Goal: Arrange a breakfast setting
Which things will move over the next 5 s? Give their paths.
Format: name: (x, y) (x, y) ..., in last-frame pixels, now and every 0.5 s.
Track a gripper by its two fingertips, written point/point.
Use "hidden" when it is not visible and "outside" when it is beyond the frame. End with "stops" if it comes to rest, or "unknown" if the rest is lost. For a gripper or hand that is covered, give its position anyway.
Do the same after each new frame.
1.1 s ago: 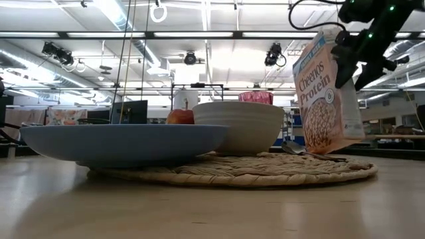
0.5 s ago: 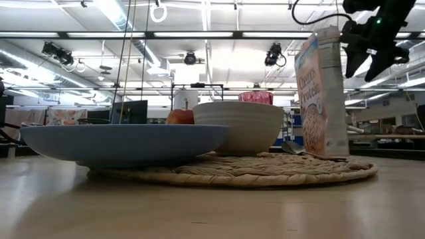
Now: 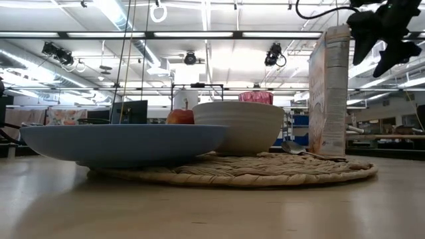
Cheerios Protein cereal box: (329, 95) (327, 95) (329, 94) (332, 94) (337, 94) stops
robot's right gripper: (354, 67)/(374, 78) (328, 66)/(350, 82) (333, 69)/(354, 75) (349, 69)/(365, 68) (359, 58)/(369, 60) (368, 47)/(376, 53) outside/(361, 11) outside outside outside (348, 9)/(346, 10)

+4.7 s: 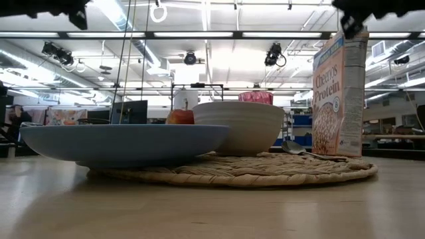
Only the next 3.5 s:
robot's left gripper: outside (98, 8)/(97, 7) (109, 53)/(108, 52) (103, 61)/(102, 60) (104, 58)/(103, 58) stops
robot's right gripper: outside (343, 23)/(342, 25) (337, 41)/(335, 42) (331, 56)/(330, 58) (334, 69)/(333, 70) stops

